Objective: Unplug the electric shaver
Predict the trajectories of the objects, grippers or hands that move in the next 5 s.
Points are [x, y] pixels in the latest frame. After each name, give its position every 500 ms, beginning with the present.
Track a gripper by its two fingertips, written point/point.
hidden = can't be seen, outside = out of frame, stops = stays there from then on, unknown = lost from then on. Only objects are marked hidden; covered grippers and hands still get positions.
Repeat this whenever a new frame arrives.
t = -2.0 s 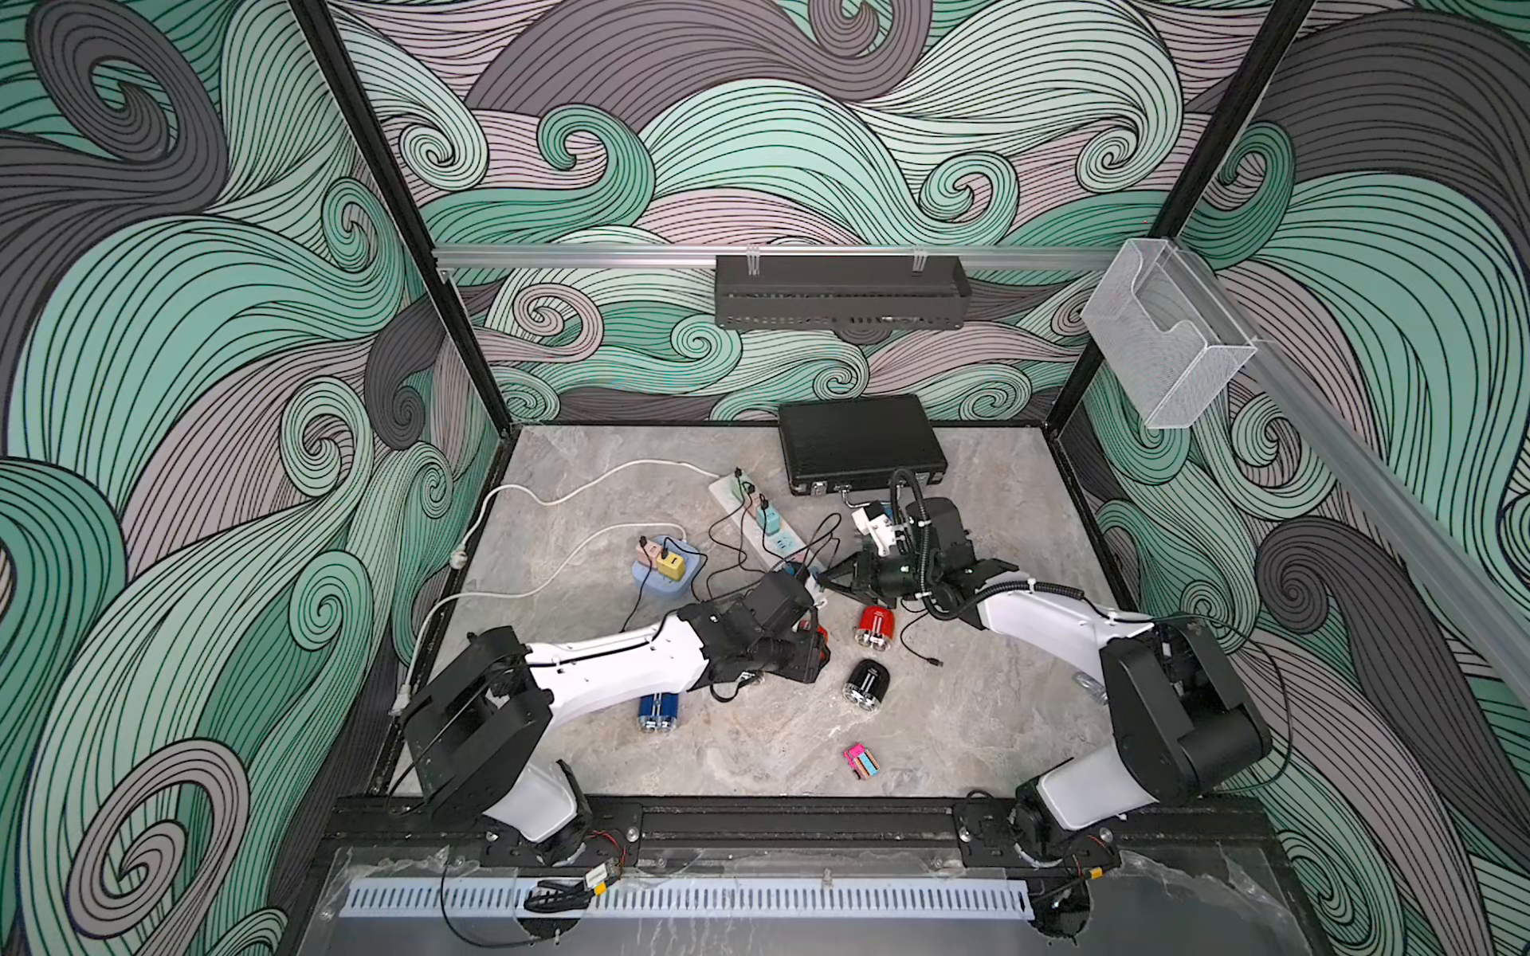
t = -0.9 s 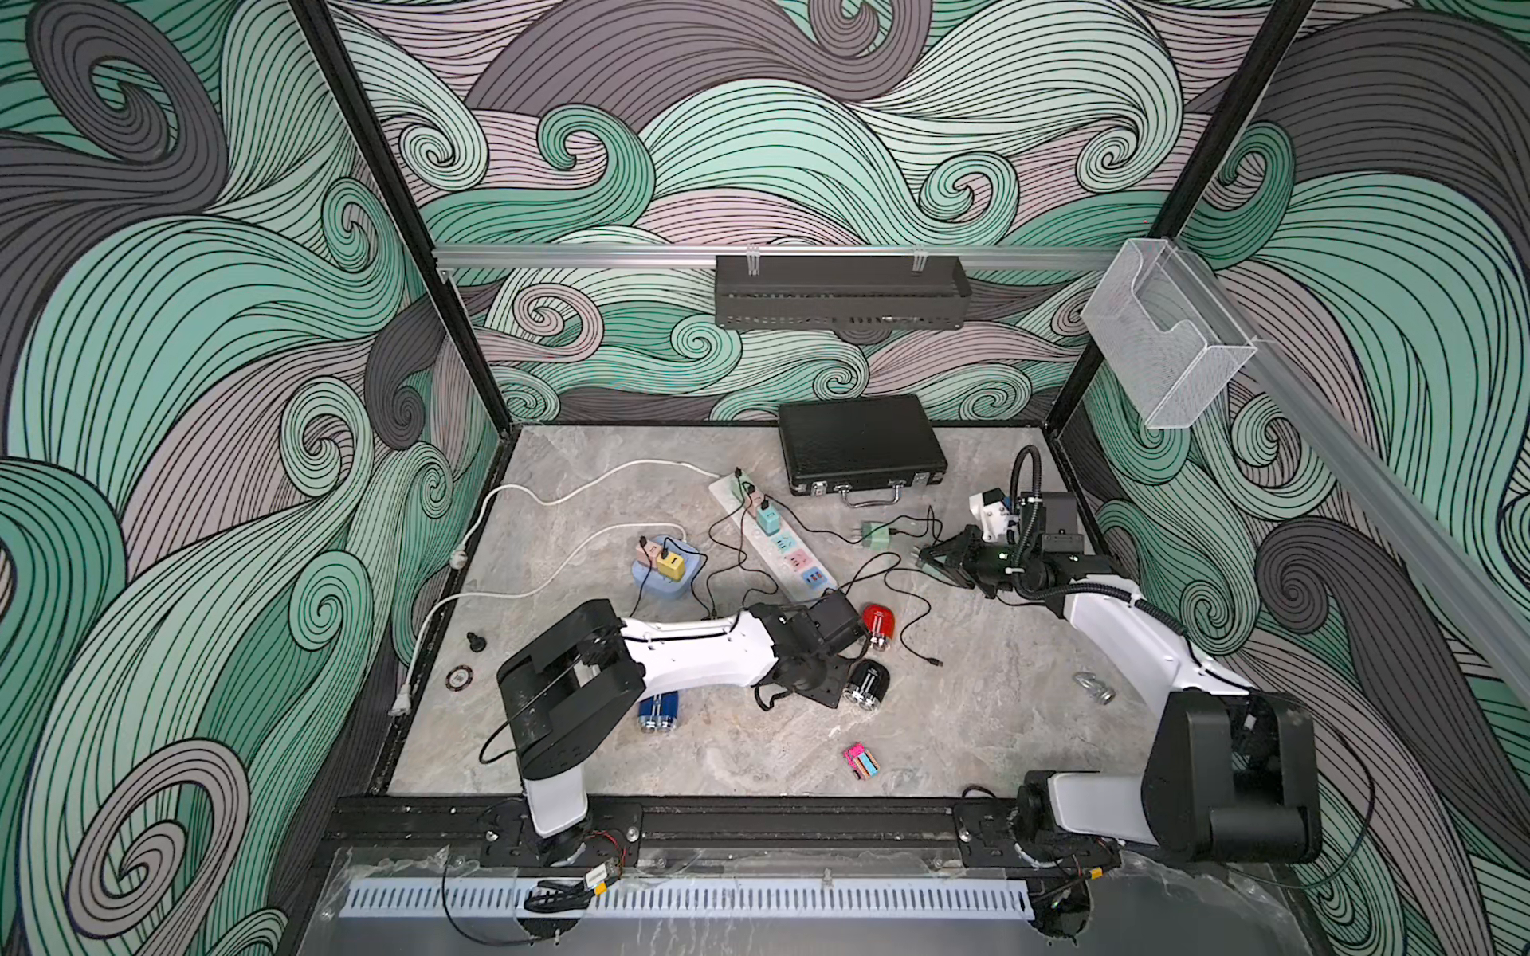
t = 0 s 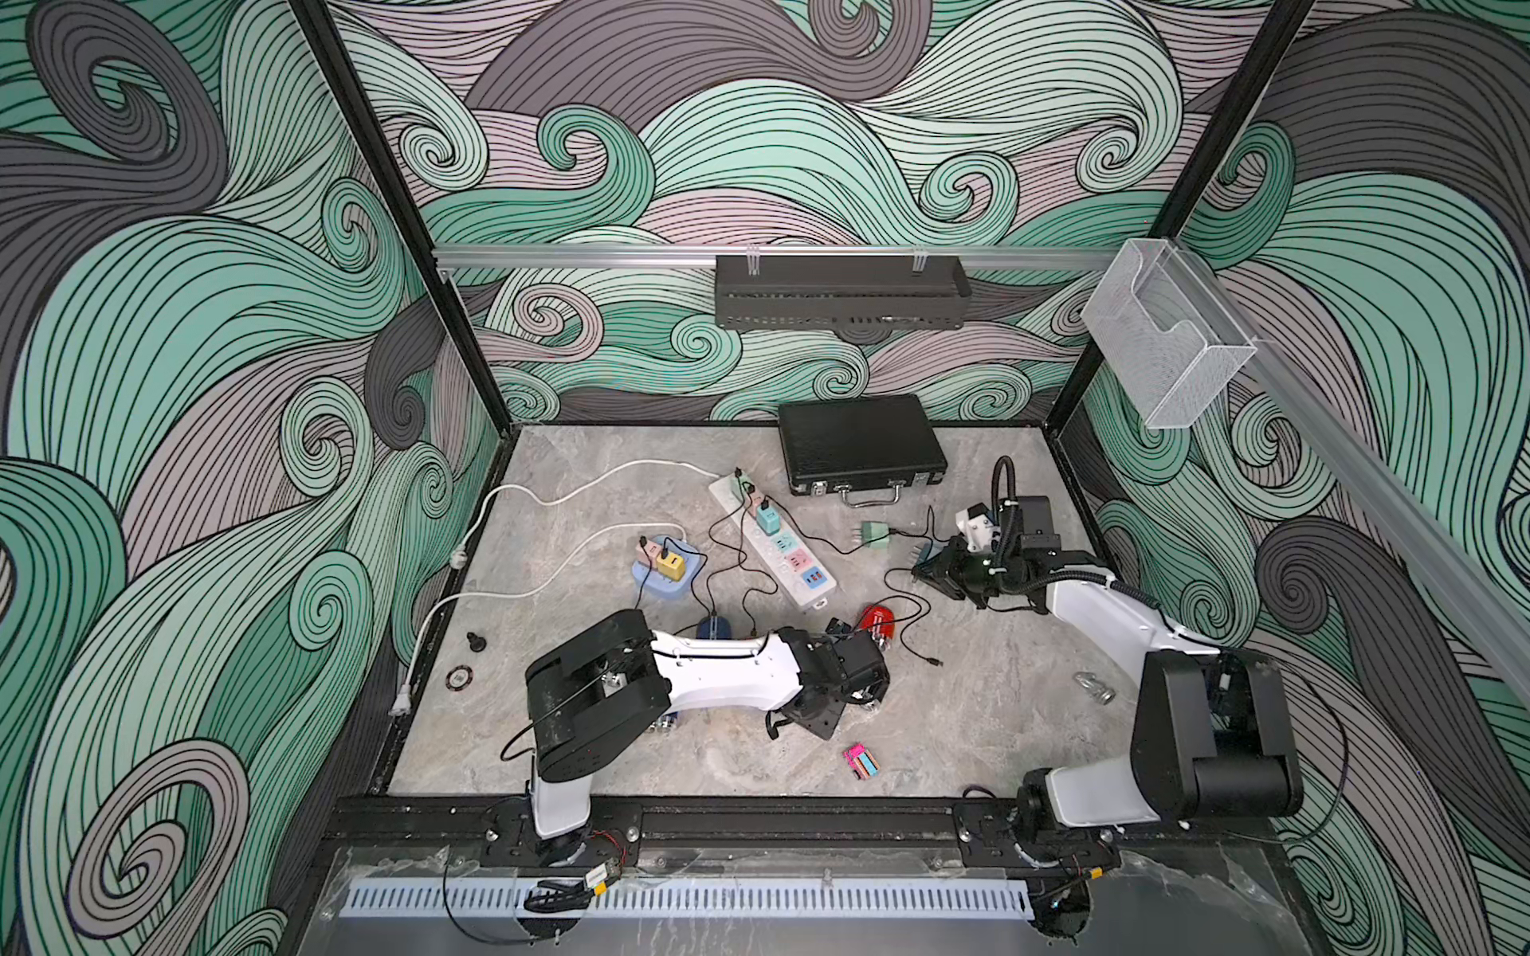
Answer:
robot's left gripper: [792, 698]/[823, 715] [788, 698]/[823, 718] [783, 690]/[824, 713] [769, 619]/[813, 632] [734, 575]/[775, 576] [739, 553]/[765, 546] stops
robot's right gripper: [913, 572]/[915, 574] [903, 587]/[905, 589] [903, 593]/[905, 595] [903, 594]/[908, 598] [906, 589]/[918, 598] [874, 546]/[897, 551] [809, 522]/[838, 519] [771, 521]/[801, 513] [760, 518]/[787, 510] stops

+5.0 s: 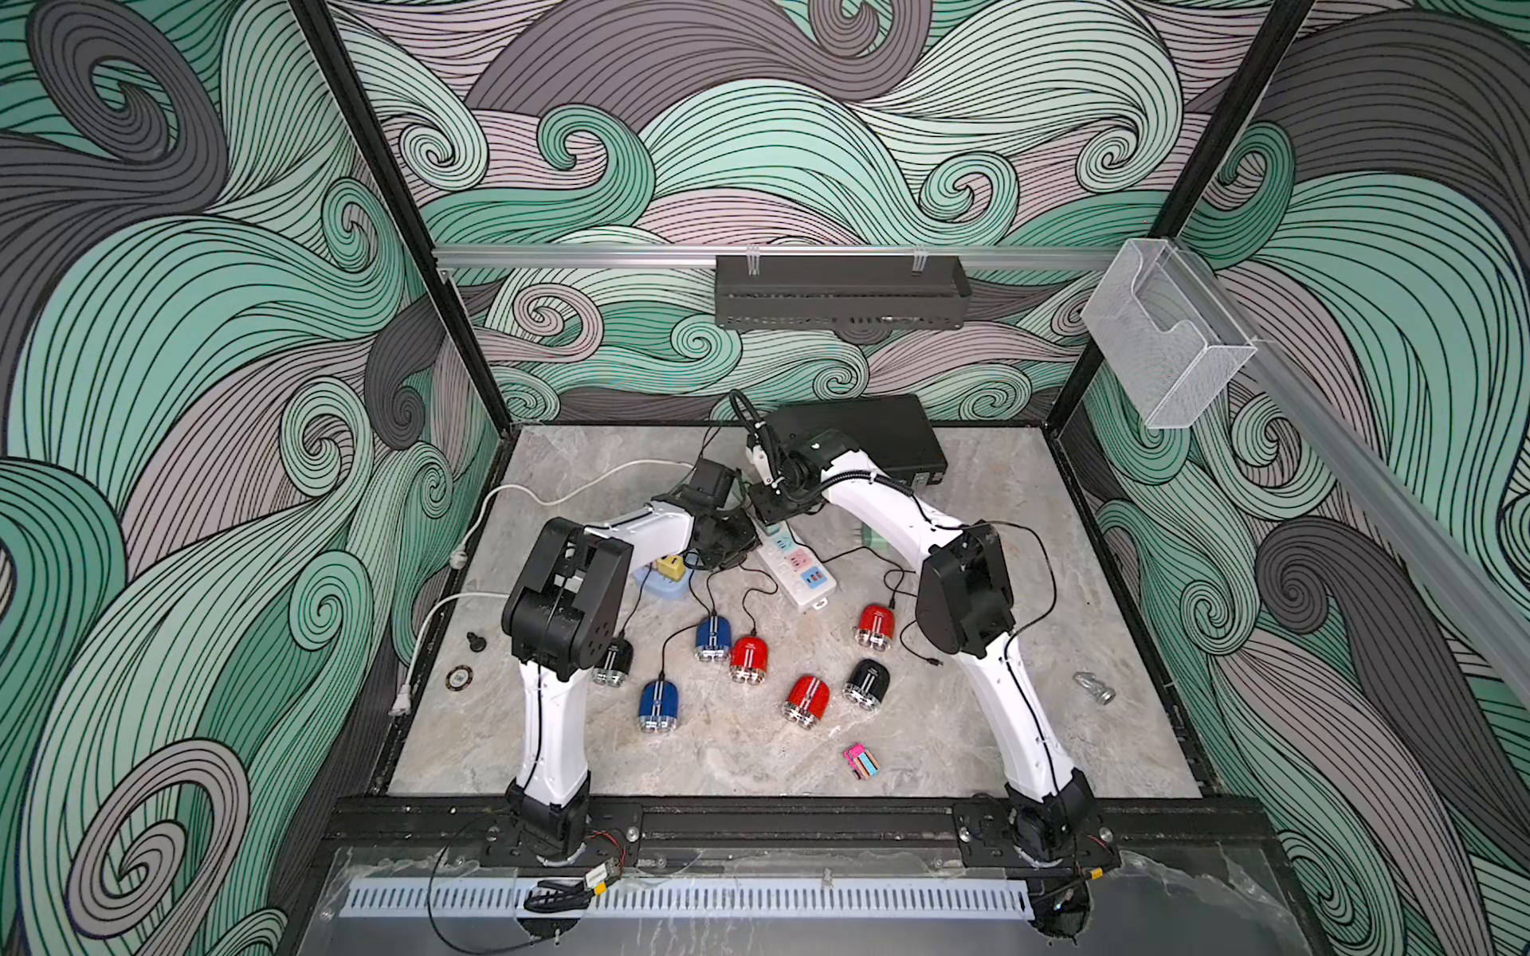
teal charger adapter: [767, 516] [767, 516] [767, 516] [767, 516] [767, 516] [777, 511] [800, 497] [823, 484] [837, 476] hidden [997, 533]
black cable of teal charger: [837, 554] [837, 554] [837, 554] [837, 554] [837, 554] [838, 552] [841, 546] [844, 539] [888, 545] [969, 571] [988, 595]
robot's right gripper: [760, 515]/[779, 508] [758, 518]/[776, 511] [760, 521]/[774, 513] [761, 520]/[772, 514] [761, 520]/[772, 514] [762, 520]/[773, 513] [762, 501]/[774, 495] [791, 505]/[803, 499] [888, 464]/[903, 463] [980, 478]/[998, 481] [999, 521]/[1014, 528]

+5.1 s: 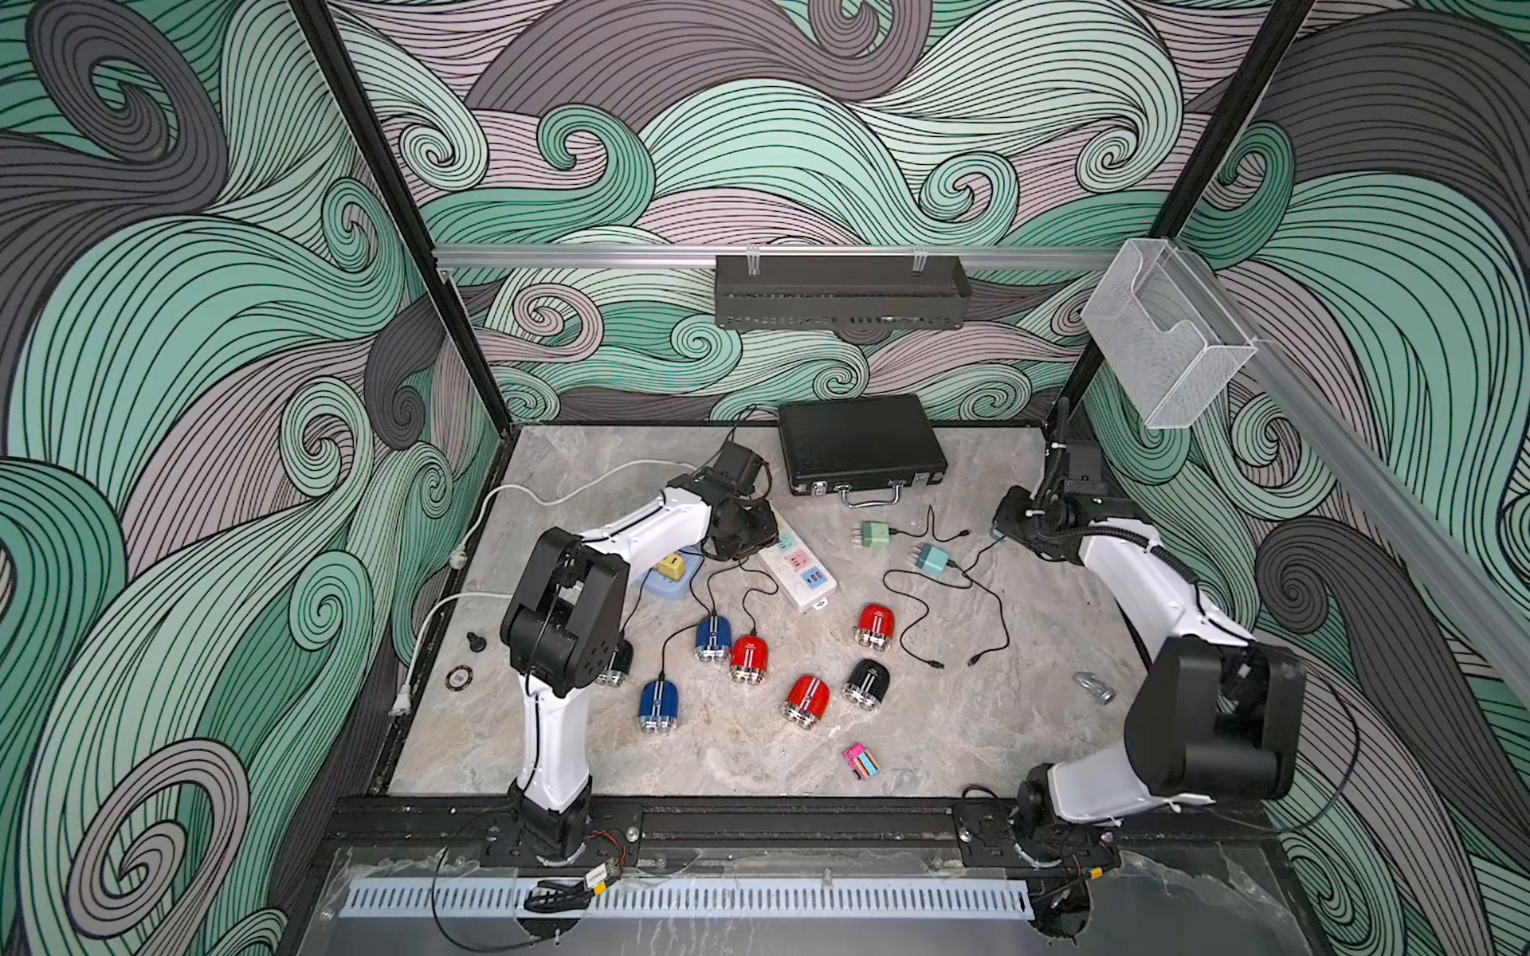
teal charger adapter: [997, 533] [980, 515] [968, 506] [964, 508] [957, 511] [955, 511] [957, 511] [959, 511] hidden hidden hidden
robot's left gripper: [760, 548]/[778, 540] [765, 547]/[783, 540] [759, 568]/[778, 562] [762, 568]/[781, 562] [757, 576]/[777, 570] [755, 575]/[775, 569] [752, 574]/[773, 568] [743, 559]/[770, 554] [724, 551]/[763, 545] [720, 583]/[758, 579] [739, 630]/[777, 631]
robot's right gripper: [1000, 518]/[1014, 526] [979, 503]/[987, 514] [966, 490]/[971, 500] [960, 499]/[966, 509] [957, 500]/[965, 517] [968, 511]/[978, 529] [980, 522]/[994, 543] [984, 510]/[1003, 533] [960, 503]/[986, 521] [903, 524]/[934, 532] [887, 547]/[920, 551]

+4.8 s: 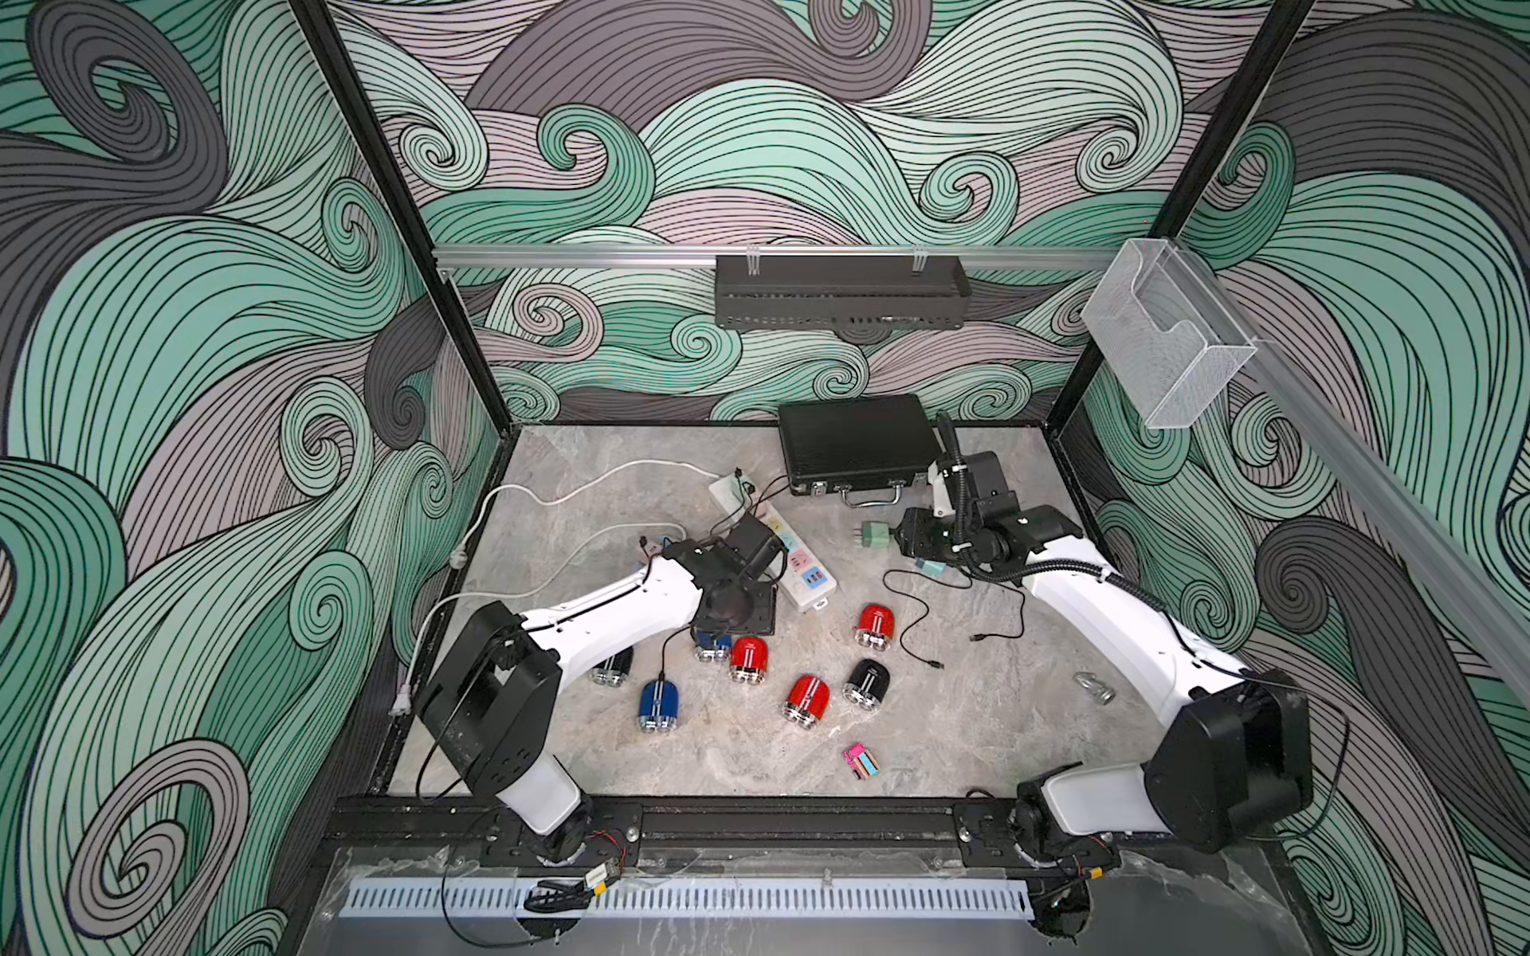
robot's left gripper: [732, 620]/[769, 620] [736, 646]/[773, 648] [734, 656]/[772, 658] [734, 664]/[771, 668] [734, 668]/[771, 671] [735, 666]/[772, 669] [739, 664]/[771, 666] [738, 656]/[770, 662] [737, 641]/[770, 646] stops
robot's right gripper: [896, 535]/[928, 540] [883, 557]/[916, 560] [880, 564]/[912, 566] [879, 567]/[911, 569] [878, 568]/[910, 570] [874, 572]/[906, 573] [872, 574]/[903, 575] [835, 585]/[861, 589] [794, 586]/[814, 590] [766, 598]/[783, 601] [748, 592]/[761, 595]

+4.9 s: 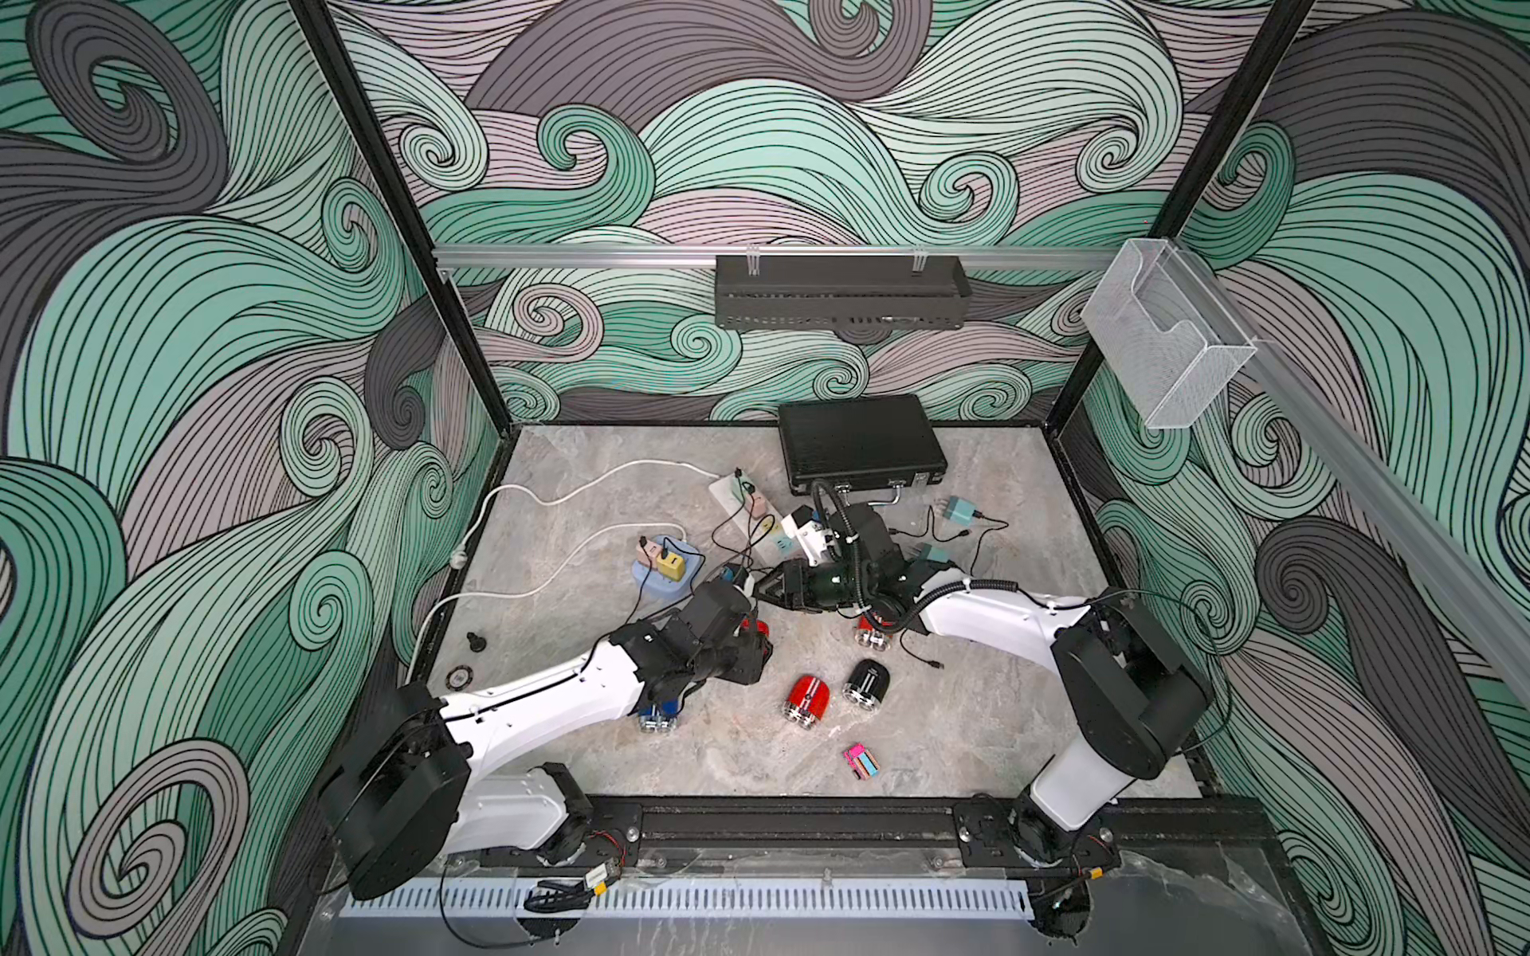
robot's left gripper: [737, 642]/[768, 649] [748, 642]/[777, 651] [745, 638]/[773, 646] [738, 639]/[766, 645] [737, 641]/[765, 648] [735, 641]/[763, 647] [738, 644]/[765, 649] [741, 647]/[768, 653] [743, 659]/[771, 667] [739, 672]/[769, 681] [740, 678]/[770, 686]
robot's right gripper: [751, 592]/[764, 595] [744, 598]/[756, 600] [748, 608]/[758, 610] [745, 605]/[753, 607] [744, 608]/[748, 610] [744, 608]/[745, 608] [748, 609]/[749, 609] [753, 612]/[754, 612] [768, 598]/[770, 599] [795, 578]/[797, 578] [849, 547]/[851, 548]

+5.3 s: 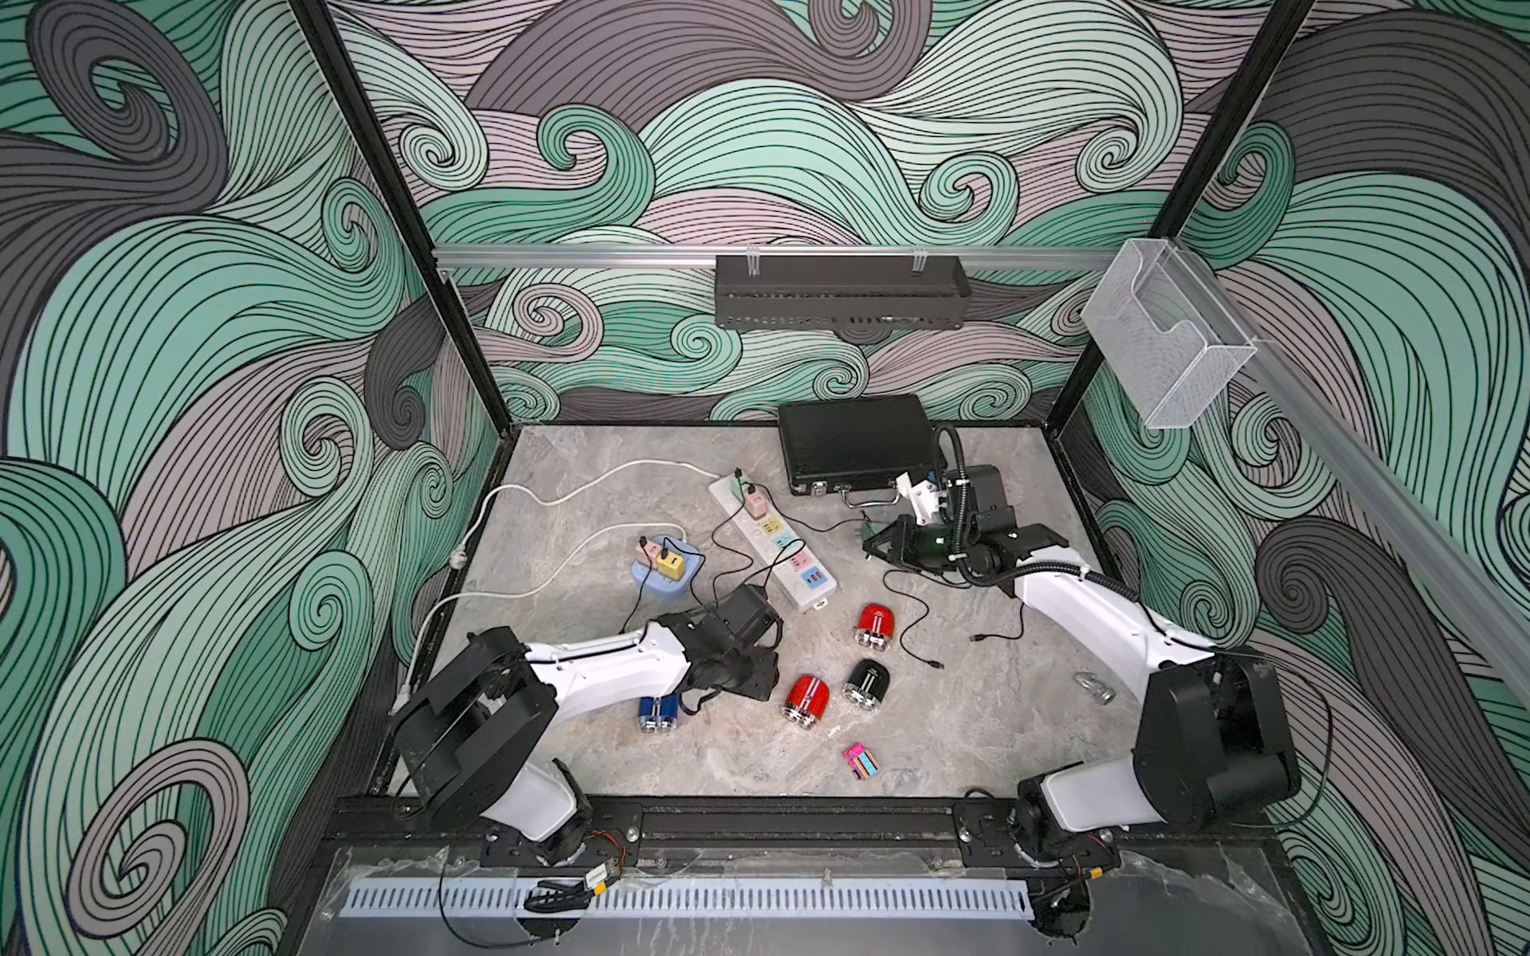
robot's left gripper: [744, 671]/[774, 679] [747, 661]/[778, 669] [746, 659]/[777, 667] [752, 655]/[783, 662] [756, 654]/[787, 662] [754, 654]/[792, 663] [751, 636]/[790, 645] [734, 590]/[769, 591] [733, 563]/[760, 557] stops
robot's right gripper: [865, 546]/[867, 547] [872, 553]/[874, 554] [868, 558]/[871, 559] [865, 565]/[867, 566] [858, 567]/[860, 569] [853, 572]/[856, 574] [848, 577]/[855, 580] [849, 569]/[862, 573] [826, 527]/[845, 529] [796, 512]/[819, 509] [779, 517]/[802, 510]

